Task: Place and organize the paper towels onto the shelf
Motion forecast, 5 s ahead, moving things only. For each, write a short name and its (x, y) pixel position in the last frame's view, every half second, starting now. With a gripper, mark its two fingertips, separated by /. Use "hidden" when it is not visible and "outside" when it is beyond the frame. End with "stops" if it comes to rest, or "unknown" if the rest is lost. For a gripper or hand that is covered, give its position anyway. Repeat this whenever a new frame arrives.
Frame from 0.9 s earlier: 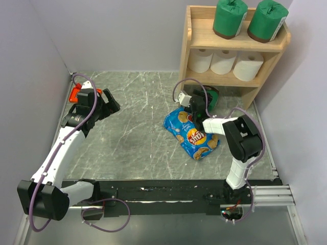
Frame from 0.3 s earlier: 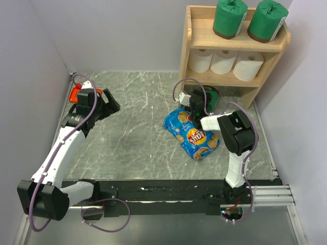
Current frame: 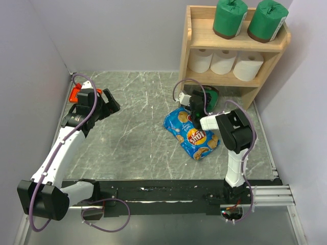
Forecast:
green wrapped paper towel roll: (207, 99) (209, 97) (209, 98) (213, 86) (215, 56) (214, 26) (211, 15) (214, 23) (214, 25) (211, 26) (210, 21)
green wrapped paper towel roll: (229, 18) (229, 18) (229, 18) (229, 18) (229, 18) (231, 18) (232, 17) (239, 17) stops
robot's right gripper: (204, 103)/(209, 94) (207, 98)/(210, 93) (210, 101)/(215, 98) (213, 101)/(220, 99) (226, 57)/(236, 55) (218, 24)/(226, 22) (215, 14)/(224, 13) (221, 22)/(229, 22) (221, 22)/(231, 22) (215, 23)/(225, 22) (211, 18)/(227, 17)

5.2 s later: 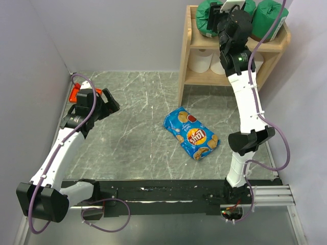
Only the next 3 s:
robot's left gripper: (103, 112)/(118, 105) (103, 112)/(118, 105) (102, 112)/(118, 104) (113, 108)/(128, 106) (125, 110)/(139, 116) stops
robot's right gripper: (212, 11)/(228, 10) (214, 5)/(231, 4) (216, 4)/(232, 2) (205, 64)/(226, 60) (203, 117)/(219, 116) (204, 122)/(220, 124) (205, 122)/(221, 124)

